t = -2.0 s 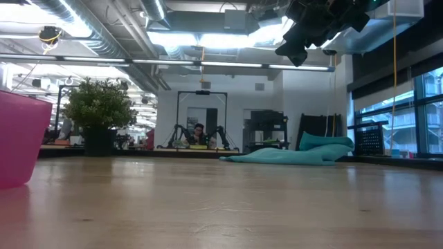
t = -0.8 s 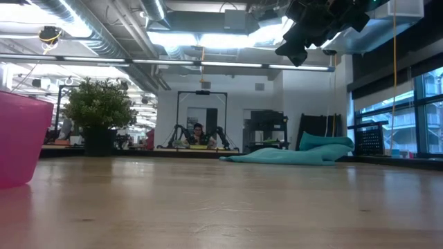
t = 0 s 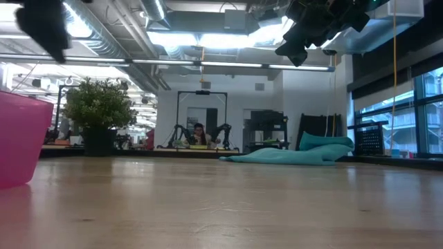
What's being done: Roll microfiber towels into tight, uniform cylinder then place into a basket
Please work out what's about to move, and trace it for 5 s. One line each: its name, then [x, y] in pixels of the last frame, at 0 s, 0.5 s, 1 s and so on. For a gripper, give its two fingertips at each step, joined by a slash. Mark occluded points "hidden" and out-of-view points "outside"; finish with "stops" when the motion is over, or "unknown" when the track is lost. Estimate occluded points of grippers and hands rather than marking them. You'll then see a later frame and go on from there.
teal microfiber towel: [305, 152] [305, 152] [305, 152] [305, 152] [305, 152] [304, 152] [301, 151] [289, 140] [277, 130] [268, 122] [268, 122]
robot's left gripper: [58, 64]/[61, 50] [158, 55]/[170, 35] [182, 77]/[198, 62] [183, 79]/[194, 71] [184, 82]/[193, 74] [184, 82]/[193, 74] [184, 82]/[193, 74] [183, 81]/[193, 75] [185, 82]/[195, 75] [215, 98]/[223, 87] [255, 77]/[255, 57]
robot's right gripper: [284, 38]/[276, 51] [284, 38]/[276, 51] [278, 50]/[276, 63] [288, 104]/[297, 110] [295, 123]/[306, 126] [300, 138]/[309, 139] [304, 138]/[305, 138] [281, 77]/[281, 77] [269, 48]/[269, 48] stops

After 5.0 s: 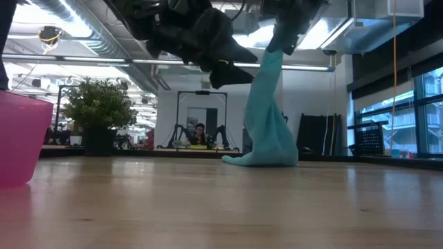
teal microfiber towel: [268, 122] [269, 122] [269, 122] [271, 123] [271, 123] [270, 124] [246, 118] [225, 117] [218, 121] [230, 129] [242, 137]
robot's left gripper: [255, 77]/[255, 57] [262, 79]/[260, 60] [264, 81]/[264, 66] [269, 94]/[269, 80] [265, 98]/[269, 91] [269, 92]/[269, 92] [242, 76]/[242, 76] [202, 41]/[202, 41] [197, 32]/[197, 32] [202, 52]/[202, 52] [200, 46]/[200, 46]
robot's right gripper: [270, 51]/[270, 51] [269, 53]/[269, 53] [269, 53]/[269, 53] [269, 53]/[269, 53] [269, 53]/[269, 53] [269, 53]/[269, 54] [279, 65]/[279, 65] [254, 47]/[254, 48] [255, 28]/[255, 28] [256, 37]/[257, 37] [239, 75]/[239, 76]

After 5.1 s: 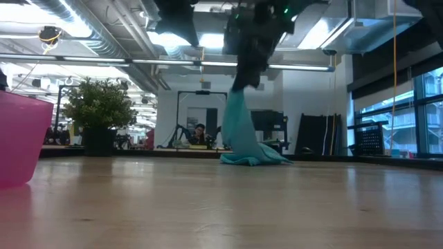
teal microfiber towel: [244, 138] [244, 148] [244, 157] [244, 157] [244, 157] [242, 157] [242, 157] [242, 157] [242, 157] [239, 156] [232, 153]
robot's left gripper: [197, 45]/[197, 45] [190, 38]/[190, 38] [190, 38]/[190, 38] [188, 39]/[188, 39] [188, 39]/[188, 39] [189, 37]/[189, 37] [189, 37]/[189, 37] [189, 37]/[189, 37] [189, 37]/[189, 37] [186, 44]/[186, 44] [187, 43]/[187, 43]
robot's right gripper: [234, 87]/[234, 87] [231, 114]/[230, 115] [230, 110]/[231, 117] [269, 119]/[274, 124] [280, 144]/[287, 148] [276, 153]/[283, 156] [275, 153]/[282, 157] [285, 156]/[290, 160] [286, 162]/[289, 165] [281, 152]/[281, 152] [269, 123]/[269, 123]

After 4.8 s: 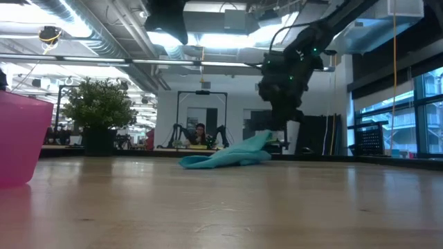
teal microfiber towel: [232, 154] [232, 153] [232, 152] [232, 152] [230, 152] [229, 152] [229, 152] [228, 152] [227, 149] [225, 134] [219, 101]
robot's left gripper: [186, 43]/[186, 43] [191, 55]/[193, 51] [191, 93]/[198, 89] [178, 141]/[185, 140] [182, 161]/[189, 161] [178, 152]/[185, 152] [173, 161]/[180, 161] [168, 164]/[175, 165] [166, 172]/[169, 173] [163, 130]/[163, 130] [164, 58]/[164, 58]
robot's right gripper: [271, 130]/[271, 130] [270, 123]/[270, 123] [270, 123]/[270, 123] [270, 122]/[270, 122] [271, 122]/[271, 122] [272, 122]/[272, 122] [272, 122]/[272, 122] [272, 122]/[272, 122] [272, 122]/[272, 122] [266, 101]/[266, 101] [257, 59]/[257, 59]

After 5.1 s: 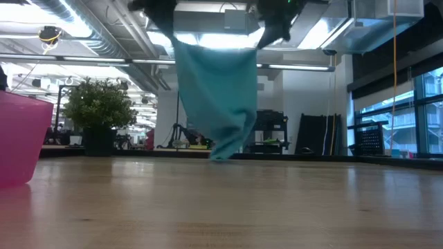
teal microfiber towel: [218, 93] [215, 87] [218, 95] [216, 97] [213, 98] [214, 112] [209, 126] [203, 141] [196, 146] [197, 149] [201, 152]
robot's left gripper: [170, 41]/[170, 41] [170, 18]/[170, 18] [174, 26]/[174, 26] [182, 14]/[182, 14] [175, 16]/[175, 16] [166, 34]/[166, 34] [150, 61]/[150, 61] [140, 97]/[140, 97] [137, 113]/[137, 113] [150, 116]/[150, 116] [149, 118]/[149, 118]
robot's right gripper: [259, 48]/[259, 48] [266, 28]/[266, 28] [265, 40]/[265, 40] [274, 31]/[274, 31] [281, 53]/[281, 53] [301, 85]/[301, 85] [293, 107]/[293, 107] [268, 116]/[268, 116] [253, 130]/[253, 130] stops

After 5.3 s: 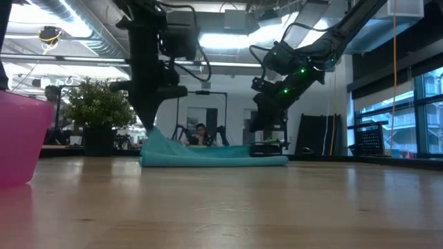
teal microfiber towel: [203, 154] [205, 156] [207, 159] [209, 161] [208, 161] [206, 162] [204, 163] [204, 163] [202, 164] stops
robot's left gripper: [150, 128]/[150, 128] [148, 133]/[148, 133] [145, 133]/[150, 134] [154, 138]/[159, 139] [151, 160]/[157, 162] [154, 164]/[159, 165] [157, 145]/[163, 145] [153, 149]/[159, 150] [148, 163]/[154, 164] stops
robot's right gripper: [250, 129]/[251, 129] [248, 129]/[251, 129] [248, 129]/[252, 129] [260, 126]/[260, 135] [266, 156]/[268, 159] [260, 158]/[264, 159] [258, 142]/[262, 145] [265, 151]/[267, 155] [260, 151]/[263, 153] [255, 144]/[258, 150] [260, 152]/[262, 155]

